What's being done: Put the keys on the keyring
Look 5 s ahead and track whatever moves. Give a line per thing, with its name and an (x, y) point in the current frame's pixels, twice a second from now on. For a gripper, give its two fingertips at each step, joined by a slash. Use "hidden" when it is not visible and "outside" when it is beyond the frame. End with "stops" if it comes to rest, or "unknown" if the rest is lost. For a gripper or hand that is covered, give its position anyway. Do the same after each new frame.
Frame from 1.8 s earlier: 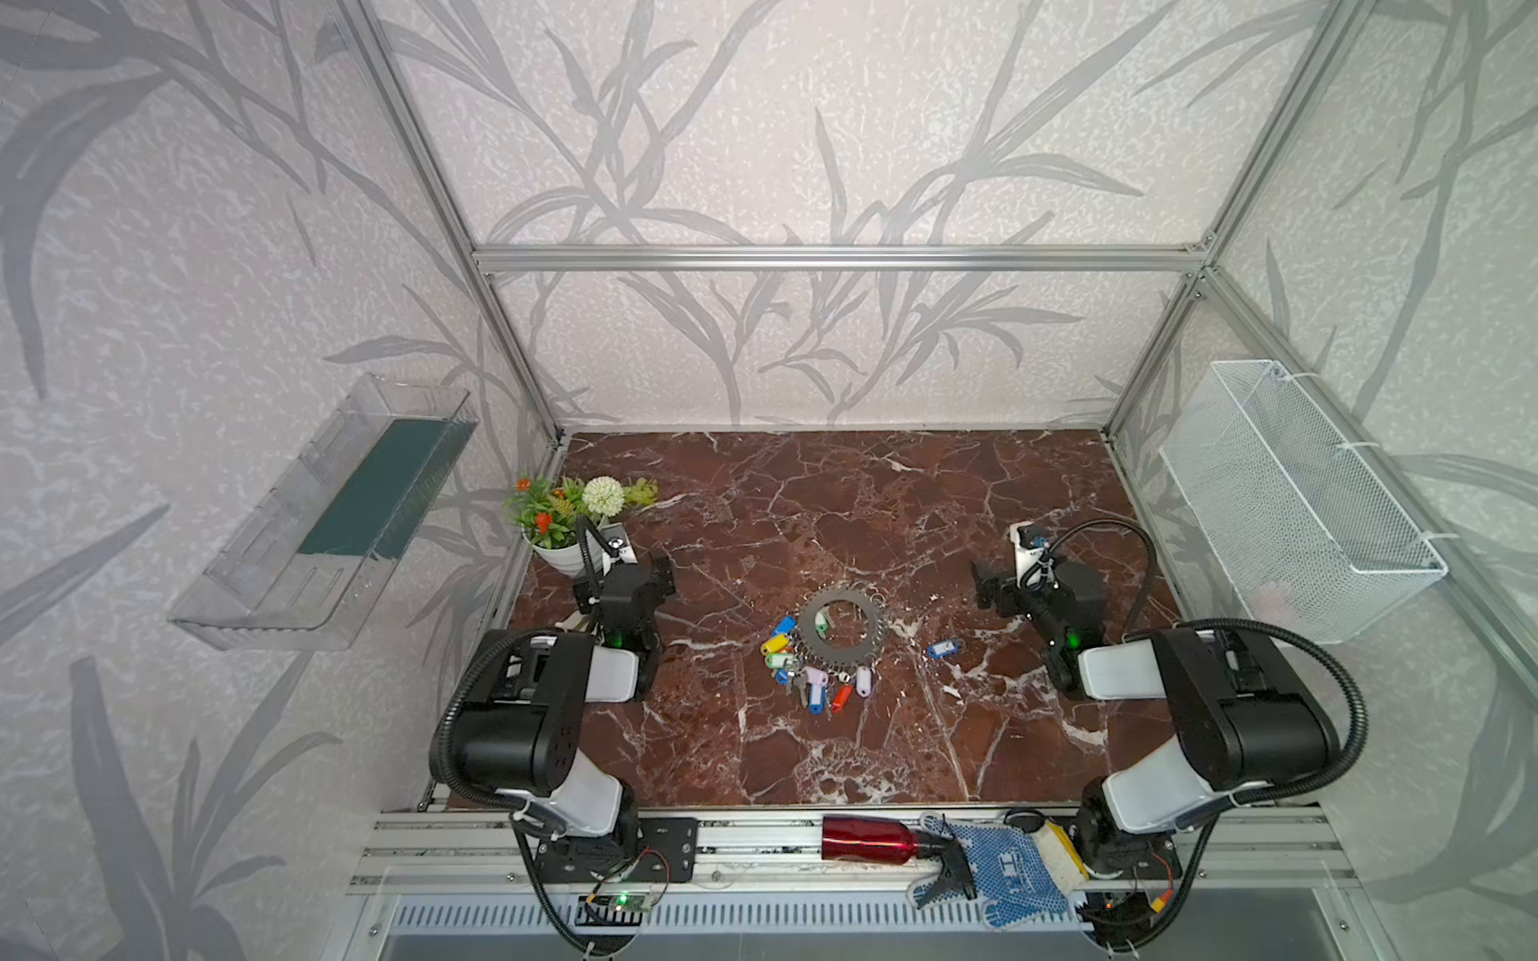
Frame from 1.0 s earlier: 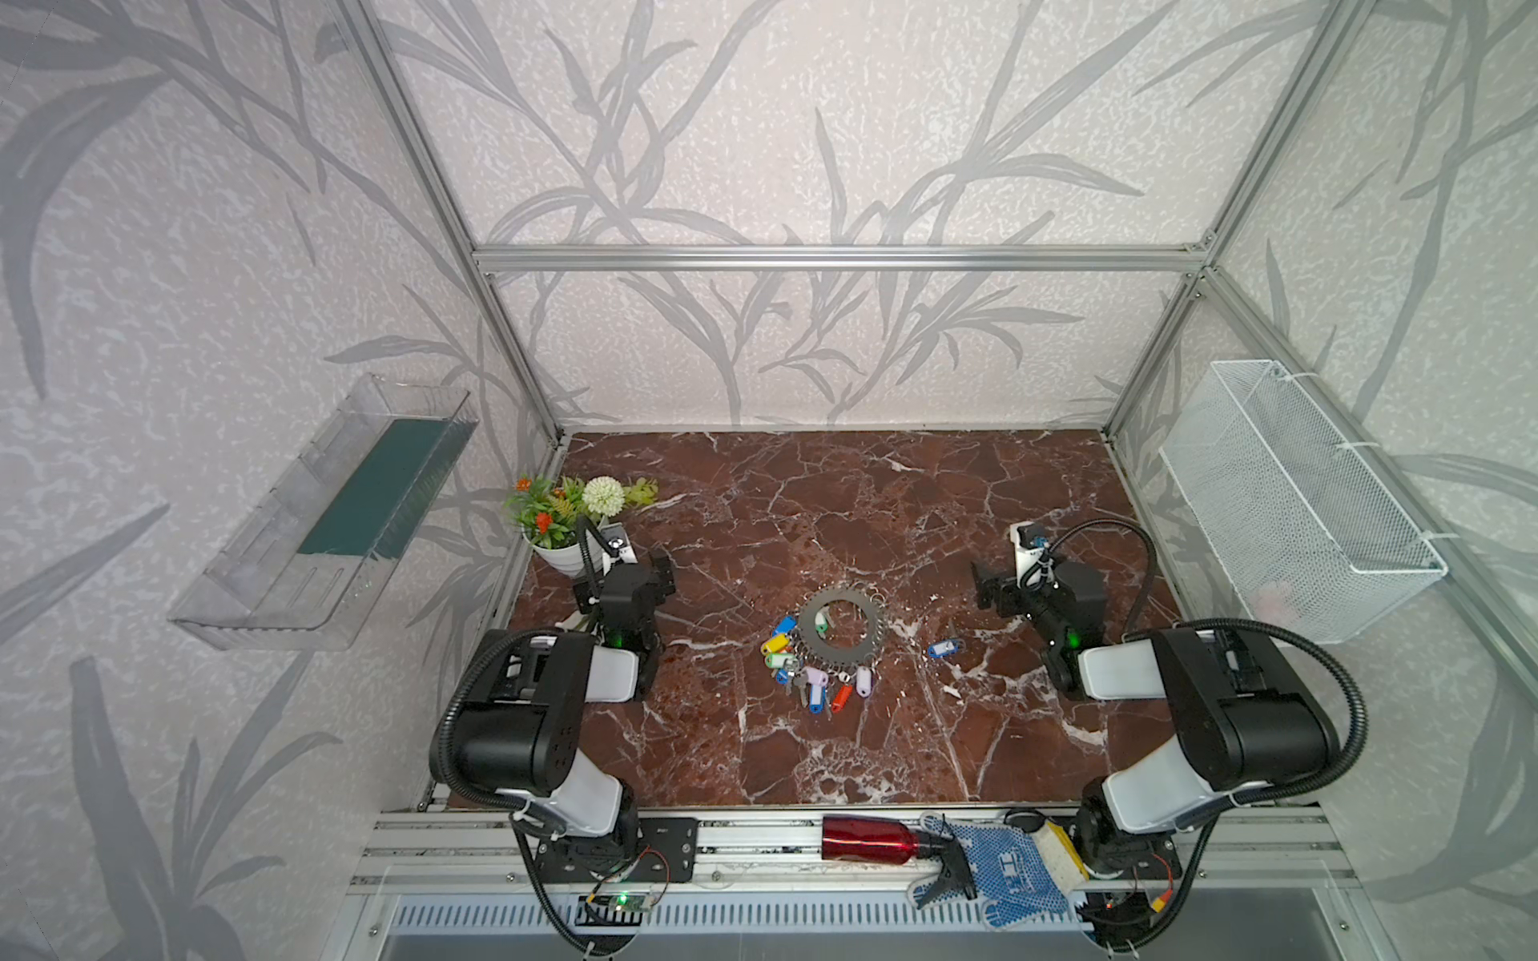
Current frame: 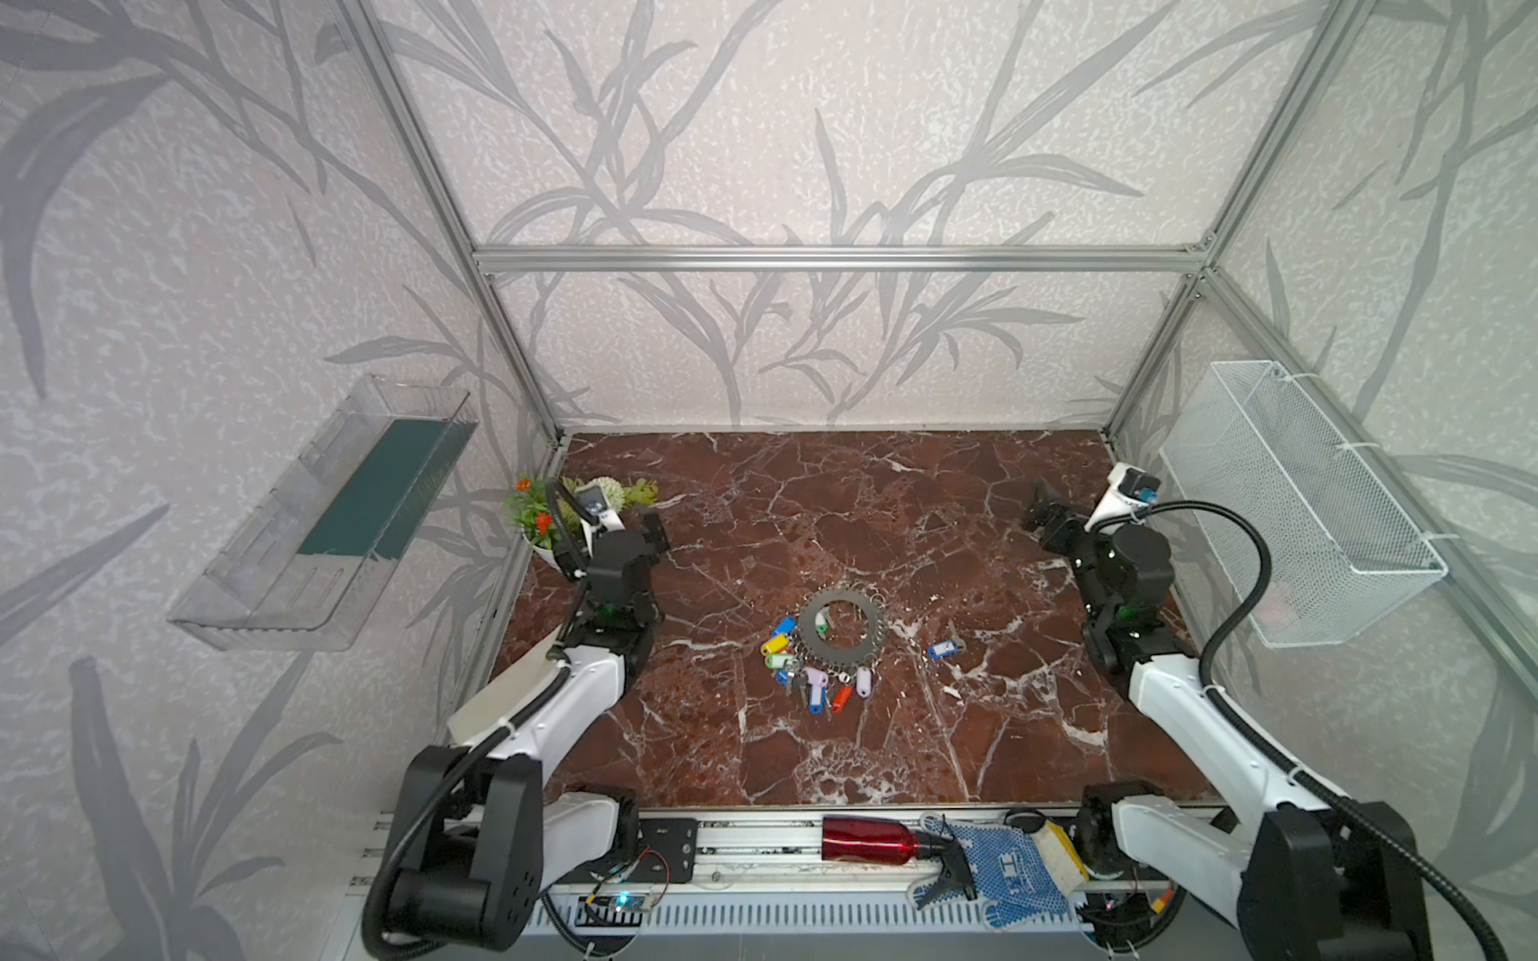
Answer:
left gripper: (603, 519)/(656, 517) (716, 555)/(759, 549) (778, 574)/(816, 567) (782, 574)/(819, 568) (786, 574)/(823, 569) (788, 576)/(824, 570) (788, 578)/(824, 571) (791, 579)/(824, 574) (793, 581)/(824, 577) (803, 586)/(824, 584) (813, 588)/(826, 587)
right gripper: (1024, 519)/(1043, 490) (953, 558)/(965, 536) (912, 585)/(918, 566) (904, 599)/(908, 579) (896, 613)/(897, 591) (891, 620)/(891, 598) stops

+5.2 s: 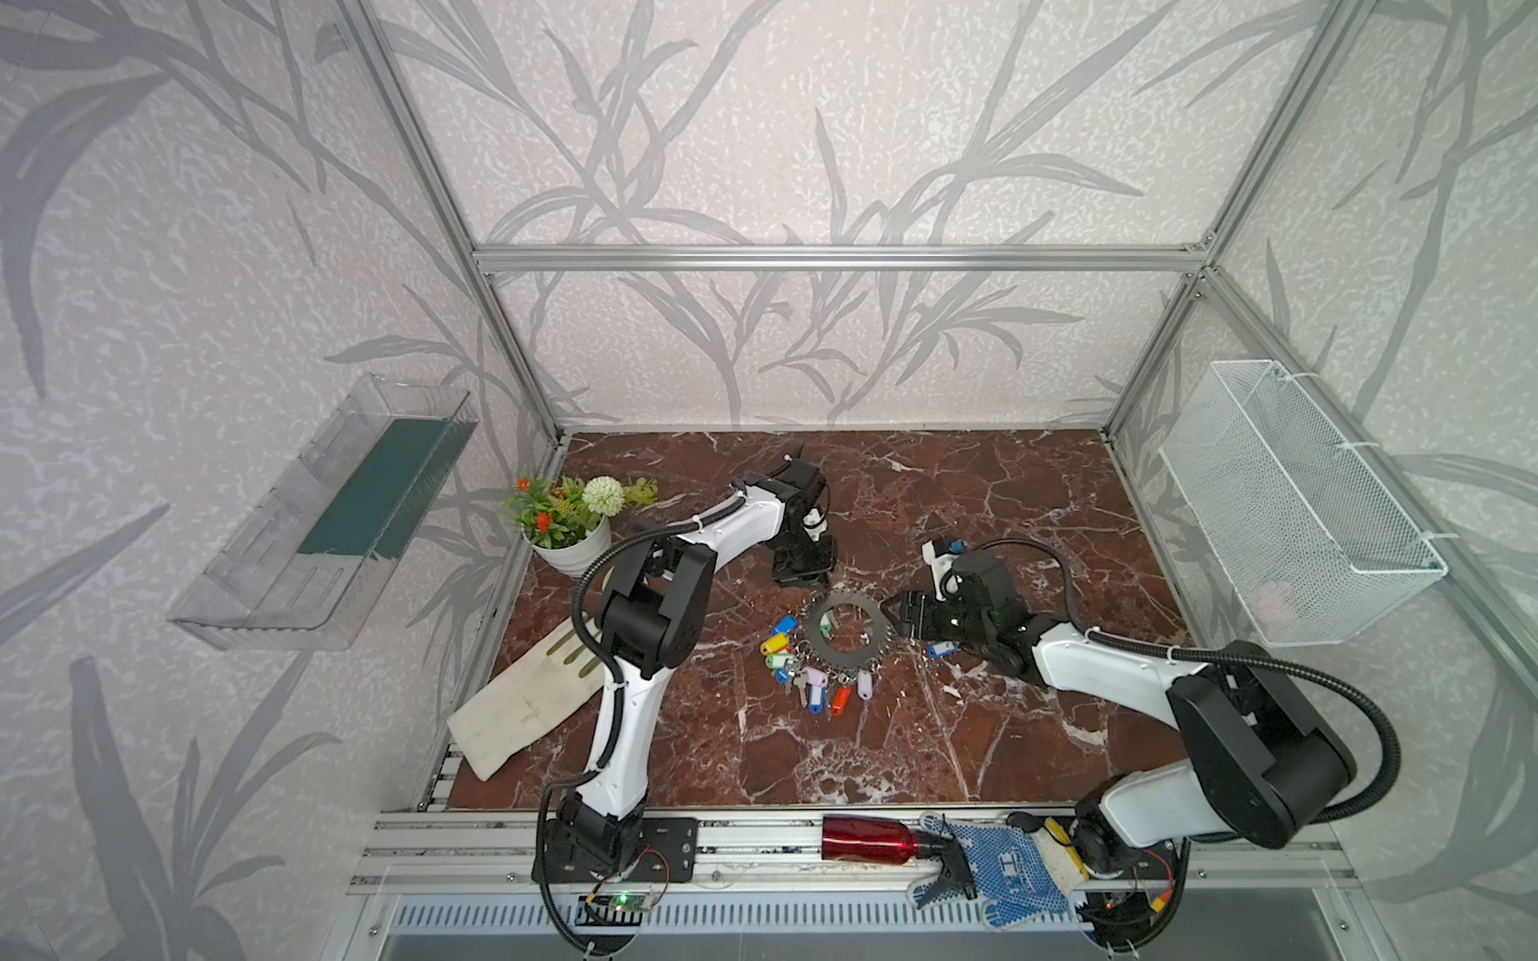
large metal keyring with coloured key tags: (836, 639) (834, 617) (831, 579) (849, 579) (851, 577) (866, 559) (870, 537) (883, 533) (883, 521) stops
left gripper: (817, 589)/(827, 589) (823, 574)/(832, 574) (829, 553)/(836, 555) (834, 564)/(841, 566) (835, 556)/(842, 560) (843, 517)/(849, 522) (851, 481)/(855, 486) (865, 473)/(866, 479) stops
right gripper: (887, 620)/(887, 601) (889, 611)/(889, 590) (904, 562)/(906, 543) (896, 556)/(904, 539) (894, 542)/(907, 526) (906, 504)/(920, 491) (912, 473)/(925, 463) (903, 472)/(914, 460) (890, 474)/(897, 462) (884, 466)/(888, 456) (880, 464)/(885, 456)

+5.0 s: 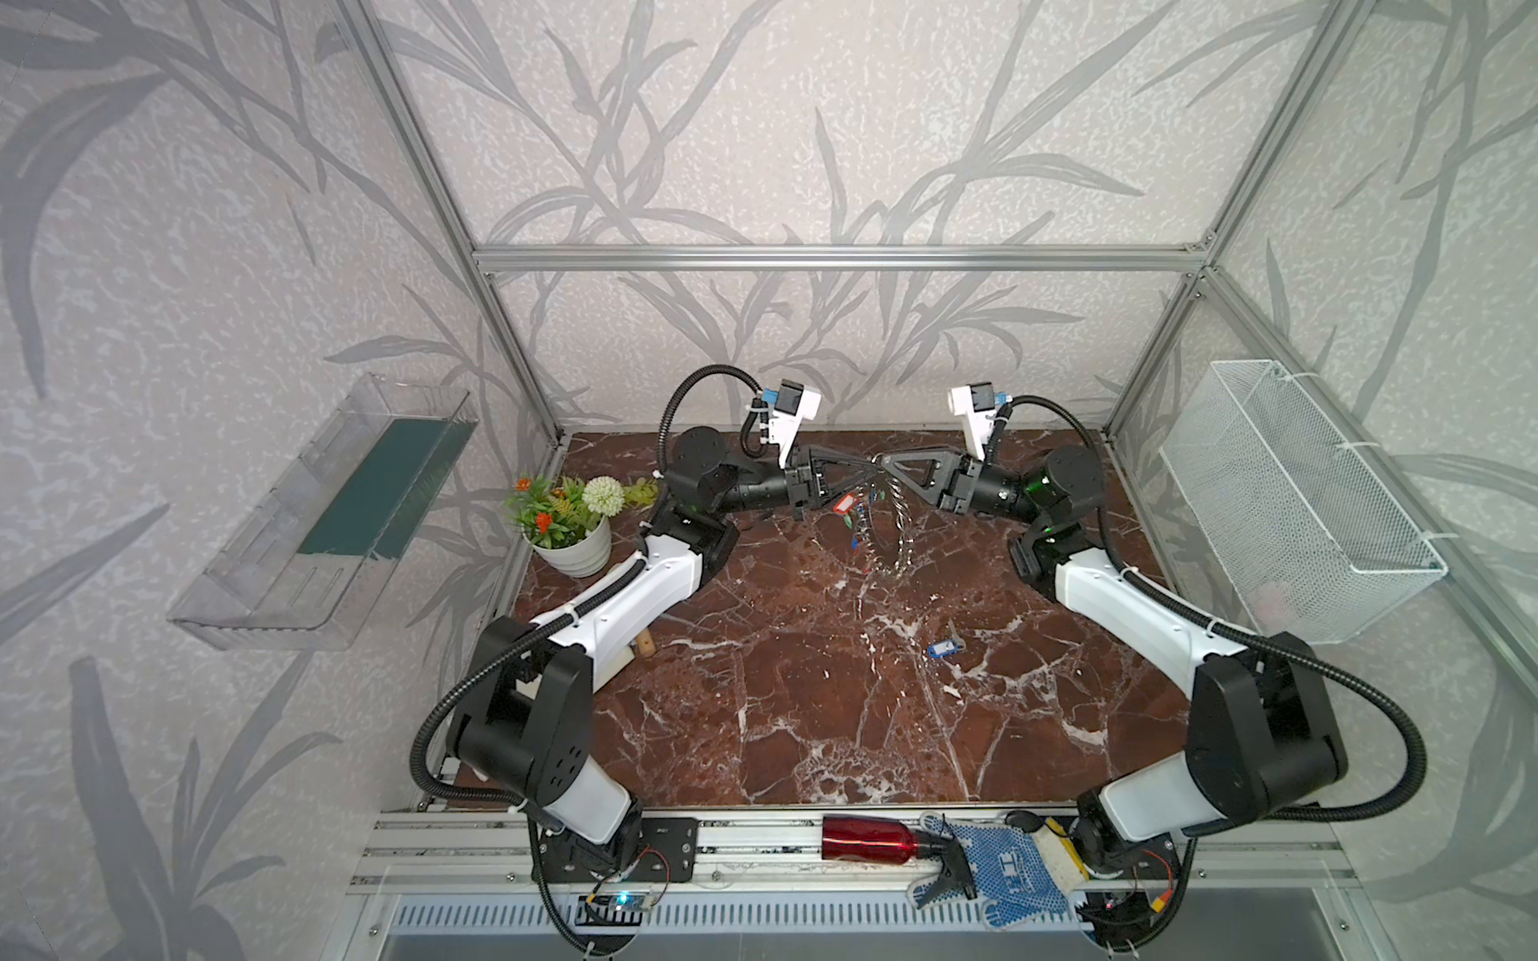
large metal keyring with coloured key tags: (882, 517) (884, 517) (875, 524) (870, 531) (863, 555) (859, 566) (860, 567) (862, 568) (871, 570) (881, 553) (888, 531)
left gripper: (872, 464)/(872, 471) (872, 466)/(872, 473) (863, 464)/(863, 478) (827, 473)/(834, 500) (846, 483)/(848, 500) (857, 504)/(857, 516) (860, 513)/(860, 521) (861, 514)/(861, 521) (867, 513)/(867, 520) (882, 504)/(882, 511) (882, 486)/(885, 493)
right gripper: (880, 464)/(884, 456) (880, 464)/(882, 456) (872, 468)/(872, 461) (870, 473)/(870, 466) (865, 505)/(865, 497) (860, 513)/(860, 506) (859, 514)/(859, 506) (859, 513)/(859, 502) (867, 503)/(869, 481) (894, 478)/(892, 457) (890, 477)/(892, 461)

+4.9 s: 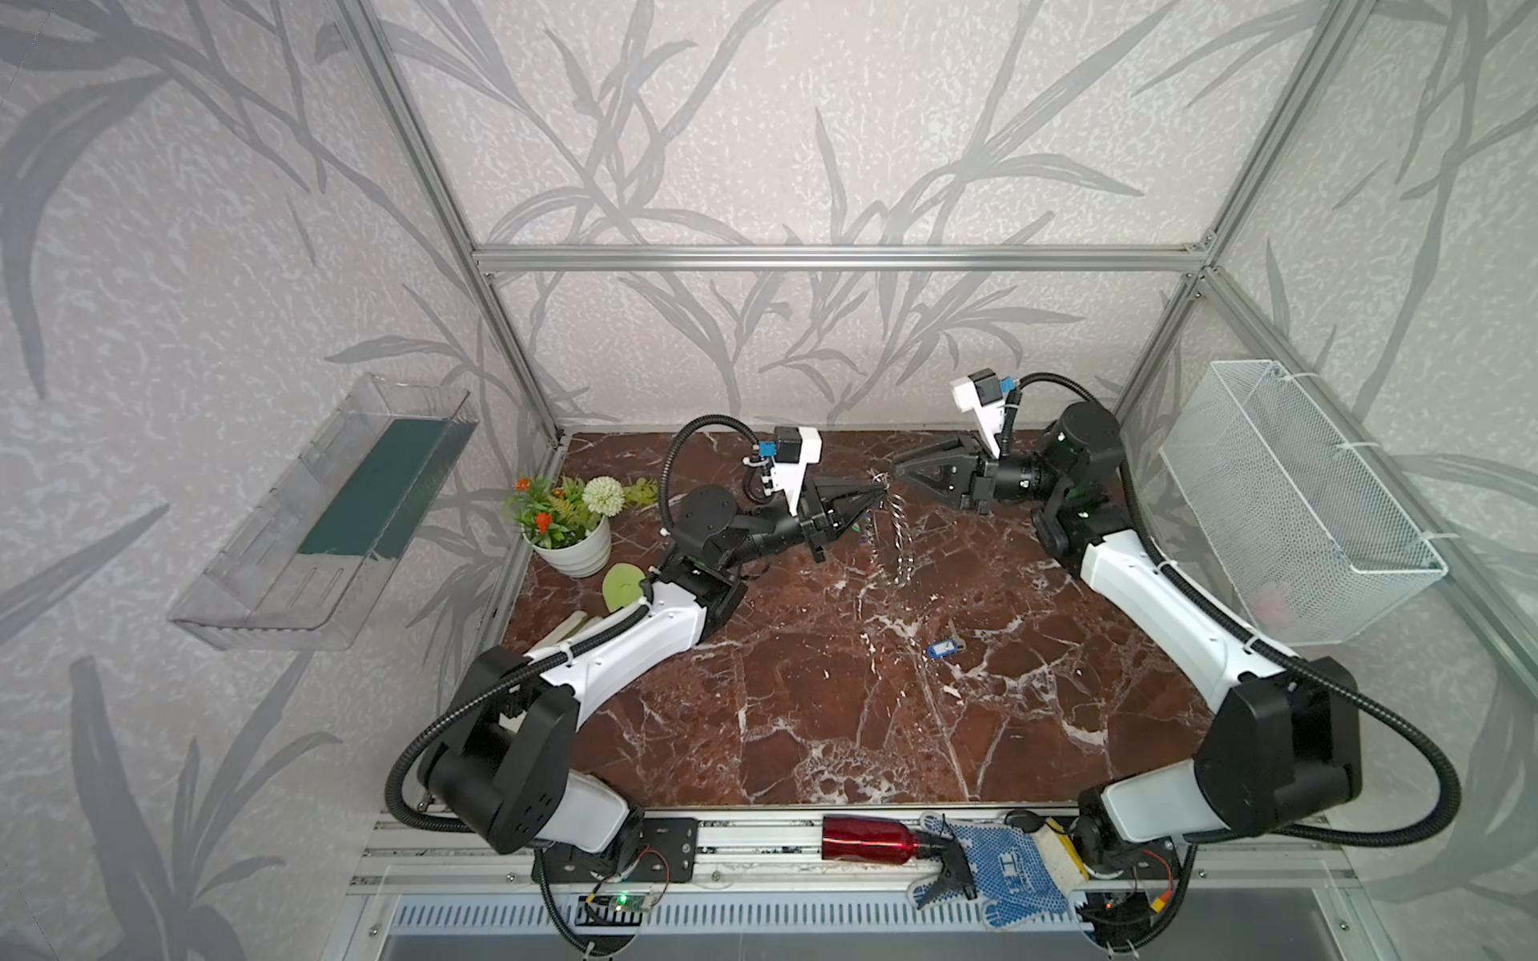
large metal keyring with coloured key tags: (887, 529) (892, 543) (892, 536) (878, 530) (855, 565) (848, 579) (851, 579) (856, 579) (859, 574) (831, 572) (827, 559)
left gripper: (882, 485)/(884, 493) (884, 488)/(887, 495) (882, 485)/(887, 495) (838, 491)/(845, 510) (841, 496)/(844, 514) (852, 503)/(853, 516) (856, 508)/(856, 518) (858, 511)/(858, 521) (854, 515)/(854, 522) (830, 518)/(830, 526) (817, 514)/(817, 521)
right gripper: (892, 476)/(894, 459) (882, 483)/(882, 471) (880, 480)/(880, 473) (870, 482)/(870, 475) (862, 506)/(862, 499) (859, 514)/(859, 507) (857, 515)/(857, 506) (856, 516)/(856, 505) (857, 514)/(859, 494) (862, 497)/(868, 471) (862, 496)/(869, 476)

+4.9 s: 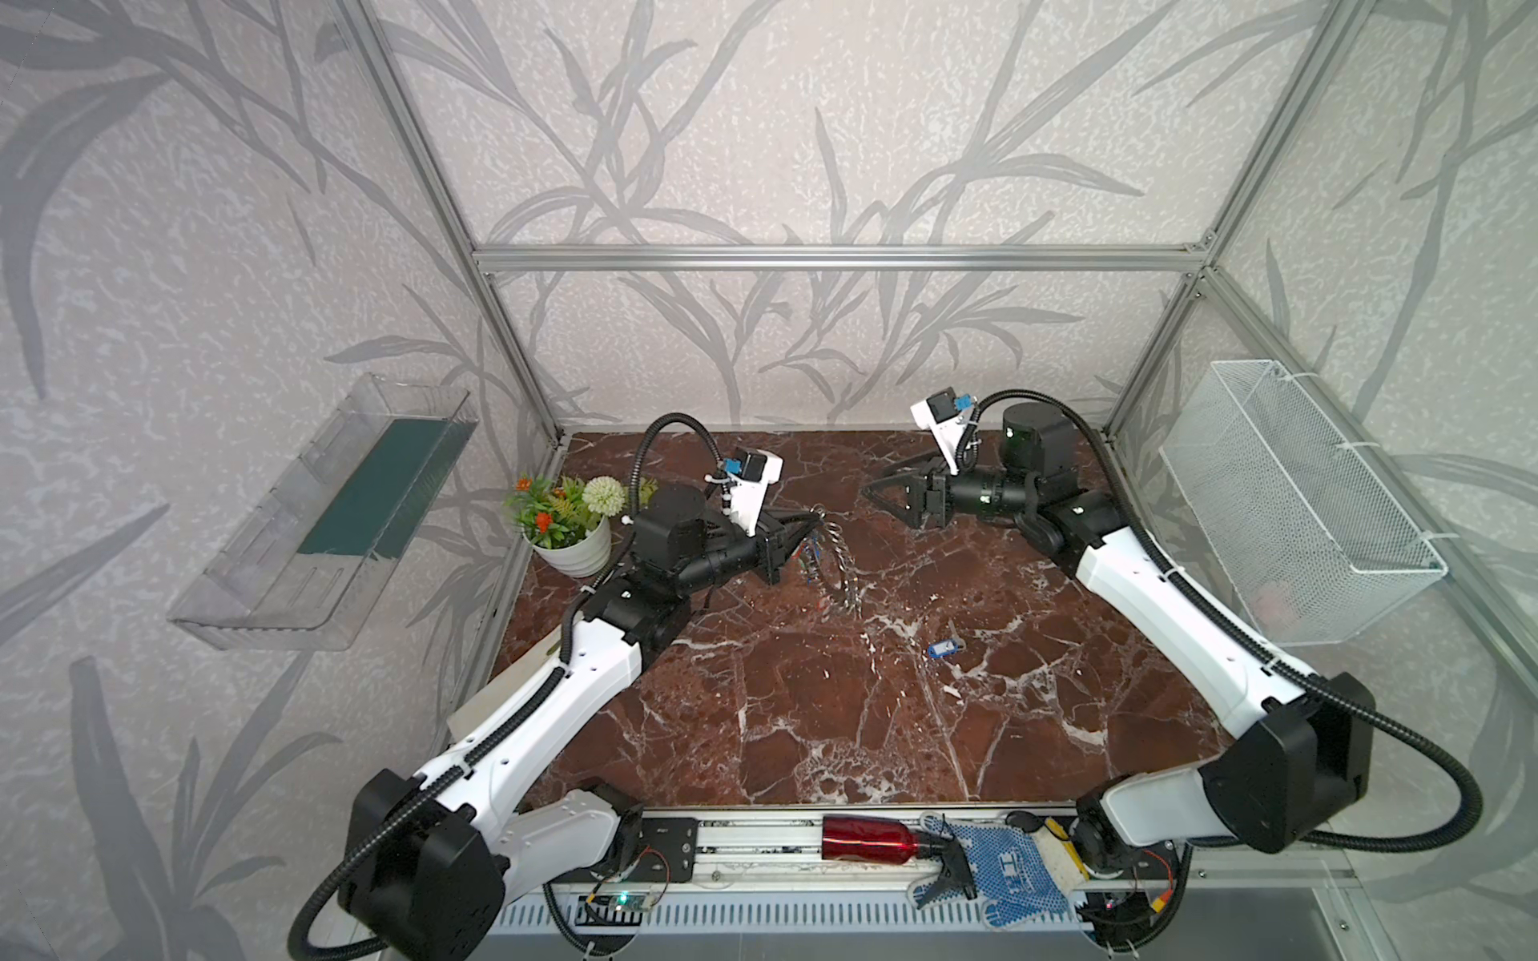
large metal keyring with coloured key tags: (827, 560) (831, 556) (827, 574) (818, 597) (816, 601) (816, 597) (820, 591) stops
left gripper: (817, 514)/(817, 521) (815, 512)/(815, 519) (813, 528)/(813, 536) (806, 554)/(806, 561) stops
right gripper: (860, 495)/(868, 473) (873, 506)/(880, 490) (904, 534)/(909, 518) (929, 626)/(932, 605) (932, 648)/(938, 629) (930, 653)/(940, 638) (926, 653)/(939, 640) (922, 651)/(937, 642) (918, 650)/(933, 643) stops

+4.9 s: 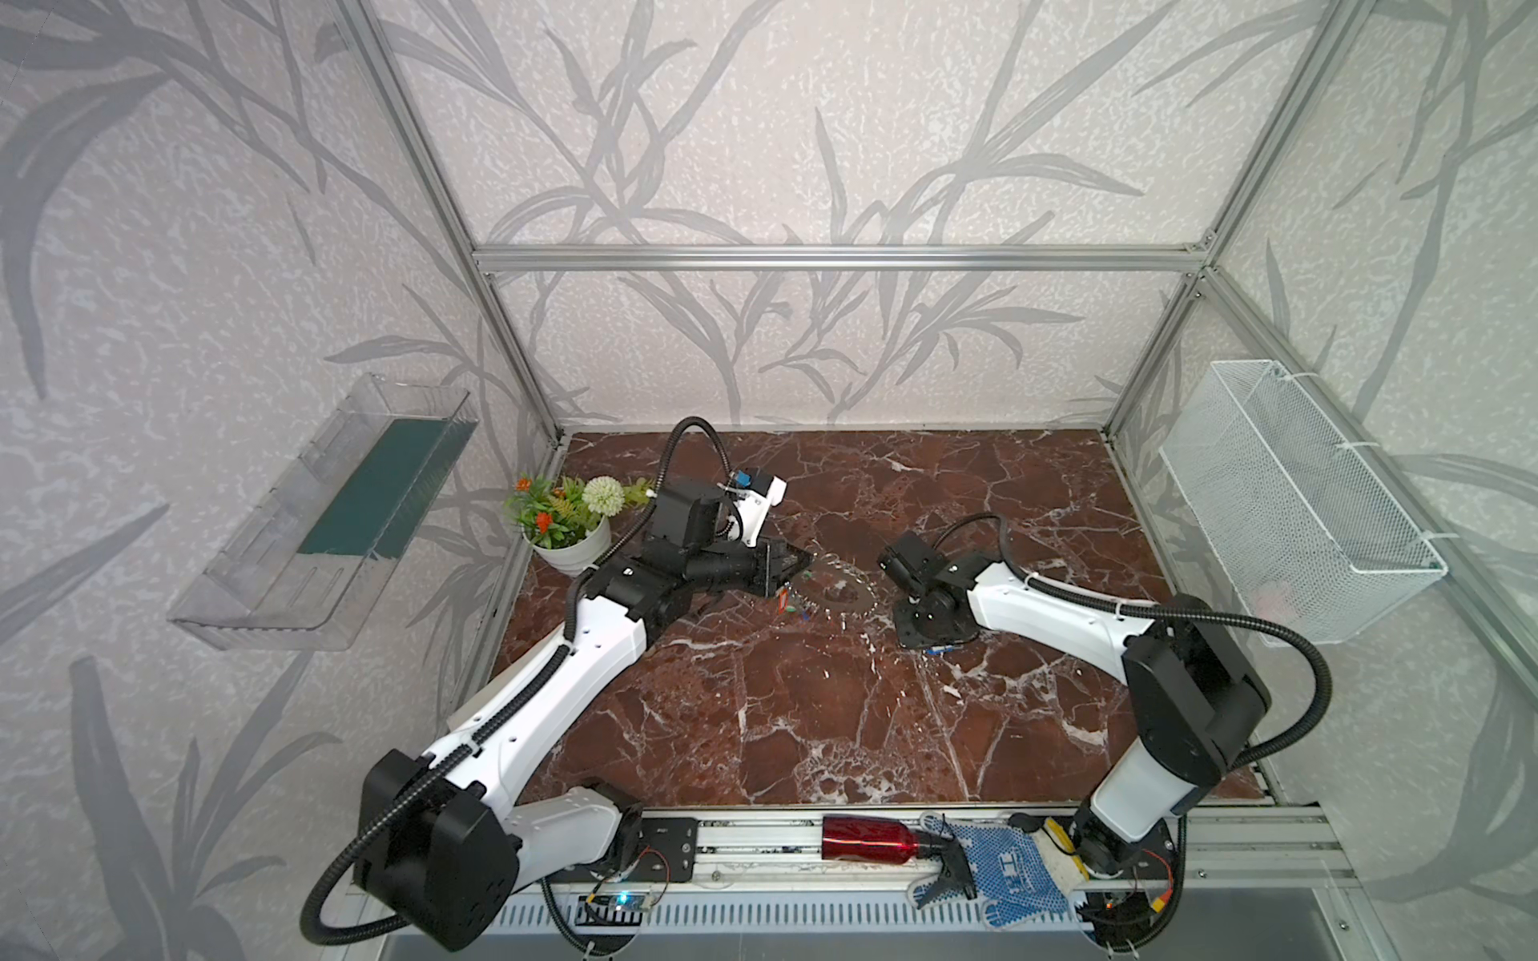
key with blue tag: (942, 649) (942, 649) (942, 649) (942, 649) hidden hidden (892, 531) (884, 531) (871, 543) (855, 554) (848, 557)
right gripper: (908, 644)/(925, 641) (919, 646)/(934, 643) (923, 648)/(934, 645) (924, 649)/(932, 646) (925, 639)/(931, 635) (919, 580)/(923, 575) (901, 537)/(902, 532) (884, 531)/(884, 524) (871, 543)/(871, 536) (854, 554)/(854, 546) (846, 557)/(846, 550)

